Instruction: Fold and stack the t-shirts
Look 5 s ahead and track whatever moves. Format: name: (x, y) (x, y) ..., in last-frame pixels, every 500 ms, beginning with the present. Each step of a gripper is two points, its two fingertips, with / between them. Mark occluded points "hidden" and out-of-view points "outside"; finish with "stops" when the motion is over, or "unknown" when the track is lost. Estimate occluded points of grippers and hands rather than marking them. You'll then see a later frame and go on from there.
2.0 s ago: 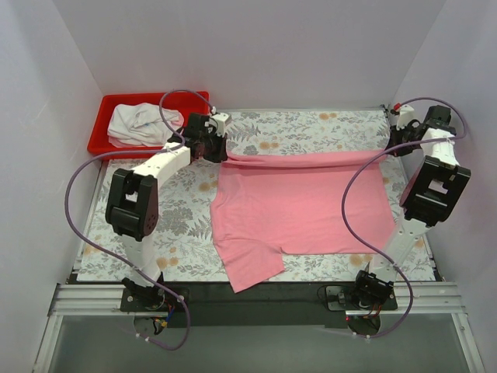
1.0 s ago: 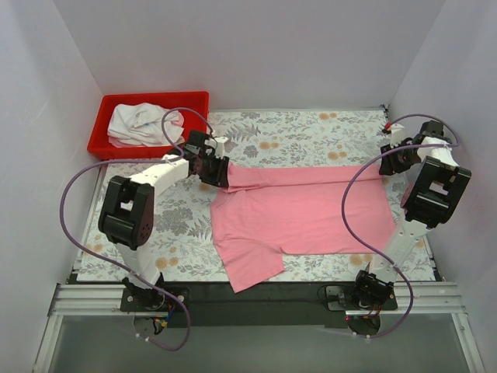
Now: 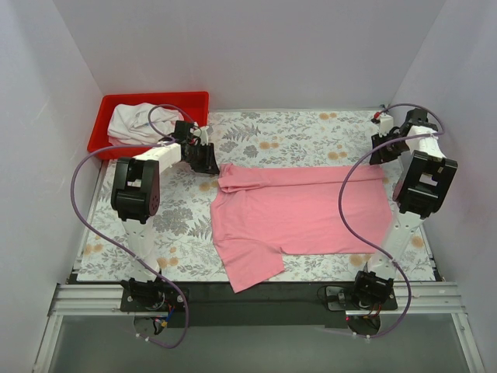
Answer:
robot's left gripper: (215, 173)/(220, 173) (218, 170)/(222, 170) (219, 169)/(224, 168) (221, 170)/(223, 170) (212, 171)/(213, 170) (210, 165)/(217, 164) (222, 163)/(230, 164) (229, 175)/(238, 178) (228, 176)/(237, 179) (238, 179)/(241, 179) (220, 175)/(225, 175)
robot's right gripper: (371, 163)/(374, 162) (370, 166)/(373, 165) (370, 166)/(373, 165) (370, 168)/(372, 167) (371, 168)/(373, 167) (367, 166)/(372, 164) (369, 174)/(373, 172) (370, 178)/(373, 176) (370, 177)/(375, 174) (371, 172)/(376, 170) (323, 146)/(326, 144)

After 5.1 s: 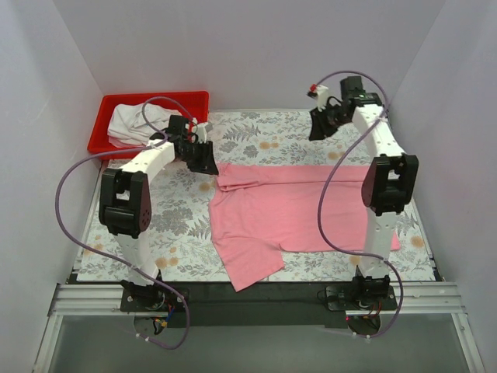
robot's left gripper: (215, 174)/(220, 174) (218, 173)/(224, 172) (218, 175)/(226, 174) (217, 175)/(226, 174) (216, 178)/(224, 177) (217, 179)/(222, 179) (220, 178)/(222, 178) (221, 178)/(222, 178) (229, 189)/(230, 189) (229, 199)/(230, 199) (227, 201)/(228, 202)
robot's right gripper: (309, 139)/(312, 137) (253, 159)/(255, 157) (251, 162)/(254, 160) (250, 168)/(253, 166) (250, 169)/(252, 168) (249, 167)/(252, 166) (251, 166)/(251, 166) (254, 164)/(254, 164) (259, 176)/(259, 176) (265, 184)/(265, 184) (268, 196)/(268, 196)

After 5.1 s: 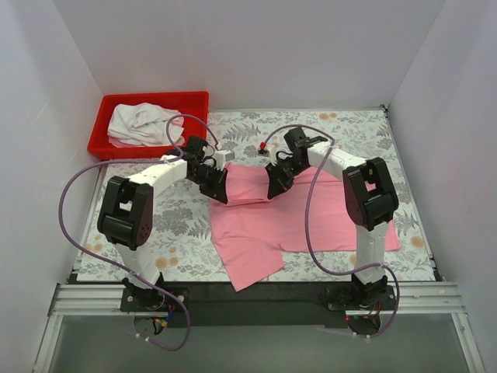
robot's left gripper: (227, 202)/(228, 202) (226, 208)/(231, 211) (271, 157)/(279, 164) (284, 167)/(293, 173) (294, 172)/(302, 179) (296, 174)/(304, 181) (298, 176)/(305, 181) (298, 181)/(303, 185) (298, 178)/(303, 182) (299, 176)/(303, 180) (298, 173)/(303, 177)
robot's right gripper: (268, 197)/(268, 197) (272, 204)/(274, 202) (355, 154)/(362, 151) (372, 169)/(379, 166) (382, 172)/(389, 169) (381, 175)/(386, 173) (379, 177)/(382, 175) stops

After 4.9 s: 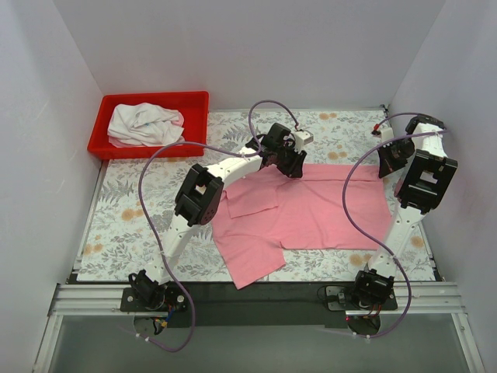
robot's left gripper: (299, 173)/(303, 177) (299, 172)/(302, 175) (299, 176)/(302, 178) (299, 176)/(301, 178) (299, 181)/(300, 182) (301, 194)/(303, 199) (258, 158)/(263, 161) (224, 161)/(230, 161) (217, 163)/(223, 164) (217, 164)/(218, 164) (211, 161)/(213, 161)
robot's right gripper: (380, 177)/(380, 177) (381, 175)/(381, 175) (381, 175)/(381, 175) (381, 175)/(381, 175) (380, 179)/(380, 179) (385, 186)/(388, 183) (382, 170)/(387, 166) (362, 179)/(367, 177) (365, 180)/(370, 178) (367, 179)/(372, 178) (371, 178)/(375, 176)

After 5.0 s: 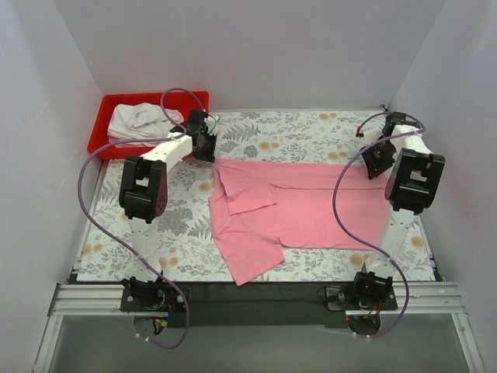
pink t-shirt: (297, 210) (299, 209) (299, 209) (299, 209) (299, 209) (299, 209) (299, 208) (298, 205) (299, 198) stops
robot's left gripper: (211, 161)/(213, 161) (212, 156)/(219, 157) (222, 150)/(229, 151) (221, 158)/(222, 158) (222, 154)/(229, 155) (224, 153)/(231, 154) (224, 160)/(225, 160) (216, 150)/(217, 150) (221, 146)/(222, 146) (220, 124)/(235, 129) (213, 156)/(228, 171)
robot's right gripper: (371, 178)/(375, 176) (371, 176)/(375, 173) (371, 173)/(375, 170) (370, 173)/(374, 171) (370, 173)/(374, 171) (370, 173)/(374, 171) (371, 173)/(375, 171) (373, 172)/(377, 170) (377, 166)/(382, 163) (375, 145)/(394, 132) (365, 190)/(383, 168)

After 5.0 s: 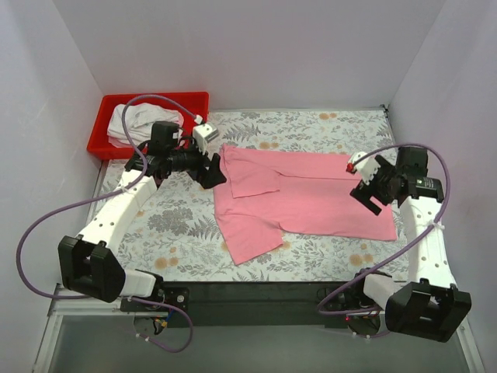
robot's left gripper: (213, 165)/(227, 179) (222, 196)/(232, 209) (219, 200)/(229, 212) (219, 201)/(229, 212) (218, 203)/(228, 214) (221, 221)/(224, 230) (226, 225)/(228, 235) (226, 236)/(226, 237) (219, 235)/(219, 237) (219, 206)/(220, 207) (220, 198)/(220, 199)
robot's right gripper: (366, 203)/(381, 181) (386, 233)/(389, 226) (389, 237)/(391, 230) (389, 237)/(391, 232) (388, 242)/(389, 237) (391, 238)/(391, 238) (391, 238)/(391, 238) (391, 240)/(391, 240) (402, 236)/(402, 236) (401, 211)/(401, 211) (390, 198)/(390, 198)

